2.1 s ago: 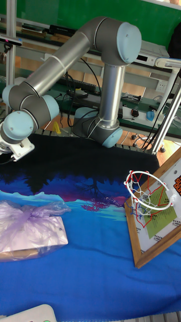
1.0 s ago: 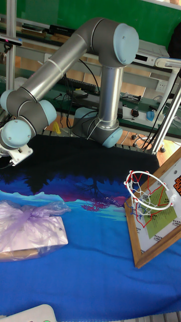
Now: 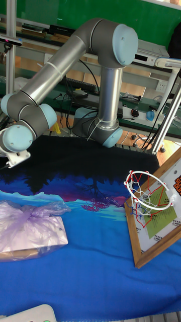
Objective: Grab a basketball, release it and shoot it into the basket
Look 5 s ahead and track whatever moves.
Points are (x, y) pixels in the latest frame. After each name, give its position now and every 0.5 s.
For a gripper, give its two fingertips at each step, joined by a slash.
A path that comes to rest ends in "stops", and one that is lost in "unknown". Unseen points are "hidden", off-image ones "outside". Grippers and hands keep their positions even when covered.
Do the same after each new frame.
robot gripper: (0, 143)/(12, 135) (0, 141)/(13, 134) (0, 140)/(14, 134) (1, 140)/(17, 133) (2, 140)/(19, 133) (3, 139)/(21, 132) (5, 139)/(23, 132) (8, 140)/(25, 132) (9, 140)/(27, 131) (9, 138)/(27, 130) (9, 138)/(27, 130)

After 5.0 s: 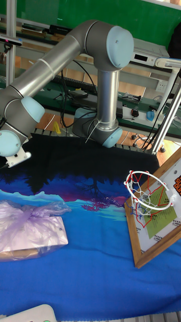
robot gripper: (9, 138)/(27, 130) (9, 138)/(27, 130) (9, 138)/(27, 131) (9, 139)/(28, 133) (9, 144)/(27, 136) (8, 148)/(26, 140) (11, 145)/(29, 137) (15, 143)/(32, 134) (16, 141)/(33, 131) (15, 139)/(32, 130) (14, 138)/(31, 129)

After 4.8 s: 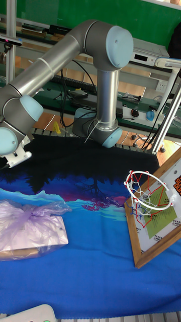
robot gripper: (14, 138)/(31, 129) (14, 137)/(31, 129) (13, 136)/(31, 128) (12, 137)/(30, 129) (11, 138)/(30, 131) (11, 138)/(29, 133) (11, 140)/(29, 134) (9, 137)/(28, 131) (9, 131)/(28, 125) (9, 124)/(29, 119) (10, 118)/(30, 113)

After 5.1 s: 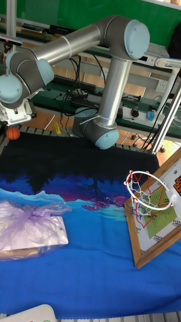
robot gripper: (10, 117)/(30, 111) (8, 128)/(29, 123) (7, 131)/(27, 126) (4, 127)/(25, 122) (2, 123)/(23, 118) (3, 126)/(23, 121) (5, 130)/(25, 125) (7, 133)/(27, 128) (9, 135)/(29, 131) (11, 137)/(31, 133) (10, 137)/(29, 132)

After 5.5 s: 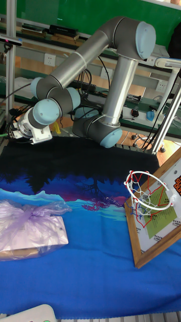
robot gripper: (10, 136)/(27, 131) (9, 136)/(25, 130) (8, 136)/(24, 130) (7, 136)/(23, 130) (6, 136)/(22, 130) (7, 136)/(21, 130) (7, 136)/(20, 131) (7, 136)/(19, 131) (8, 135)/(19, 131) (8, 134)/(20, 130) (13, 134)/(25, 130)

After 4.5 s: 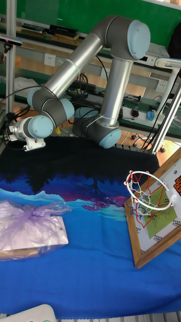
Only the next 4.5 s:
small orange basketball: hidden hidden hidden hidden (34, 150) (31, 154) (28, 156) (27, 155) (34, 154) (41, 152)
robot gripper: (8, 134)/(20, 130) (13, 134)/(25, 130) (19, 140)/(32, 137) (26, 147)/(39, 144) (28, 152)/(42, 151) (23, 156)/(38, 155) (21, 157)/(36, 157) (20, 157)/(35, 157) (26, 155)/(42, 155) (33, 154)/(49, 153)

